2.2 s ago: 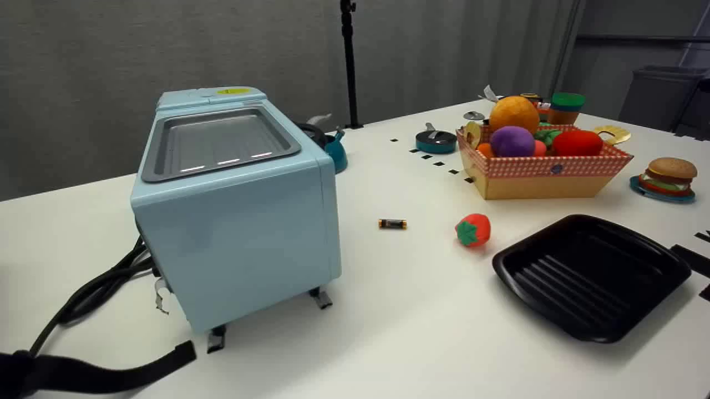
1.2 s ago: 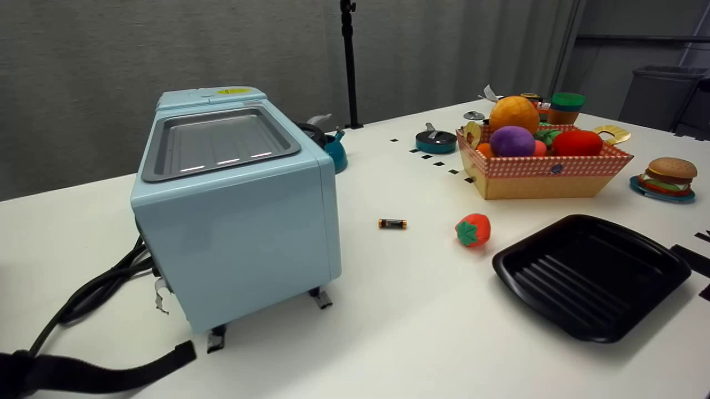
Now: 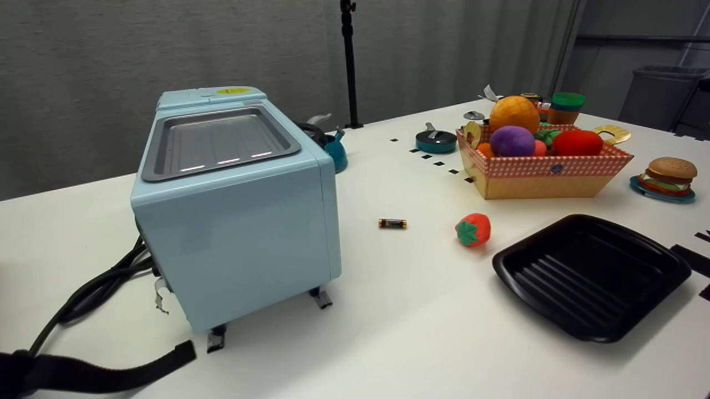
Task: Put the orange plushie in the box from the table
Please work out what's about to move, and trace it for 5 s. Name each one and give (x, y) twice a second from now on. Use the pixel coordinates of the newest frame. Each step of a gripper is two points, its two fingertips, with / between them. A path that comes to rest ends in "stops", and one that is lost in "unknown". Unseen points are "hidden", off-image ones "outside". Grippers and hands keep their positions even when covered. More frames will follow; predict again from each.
gripper: outside (680, 43)/(684, 44) (675, 49)/(682, 52) (649, 61)/(652, 66) (575, 110)/(569, 123) (519, 135)/(507, 154) (498, 156)/(483, 175) (496, 184)/(480, 205) (497, 204)/(482, 227) (497, 216)/(484, 237) (482, 214)/(470, 231)

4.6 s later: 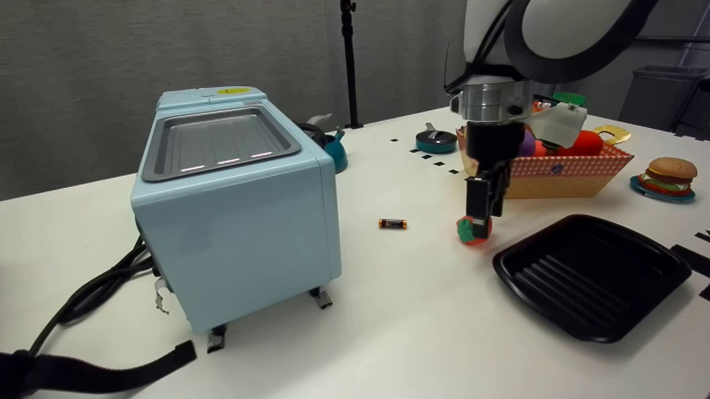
red-orange strawberry plushie: (475, 229) (474, 226) (468, 201) (463, 174) (482, 122) (502, 71) (520, 36) (533, 45) (533, 52) (513, 105) (495, 150)
gripper: (495, 215)/(482, 236) (479, 215)/(469, 229) (474, 214)/(471, 218) (461, 169)/(458, 171) (460, 53)/(457, 53) (494, 17)/(490, 16) (527, 34)/(523, 33) (536, 42)/(532, 41) (552, 39)/(530, 30) (565, 36)/(526, 19) (558, 33)/(519, 15)

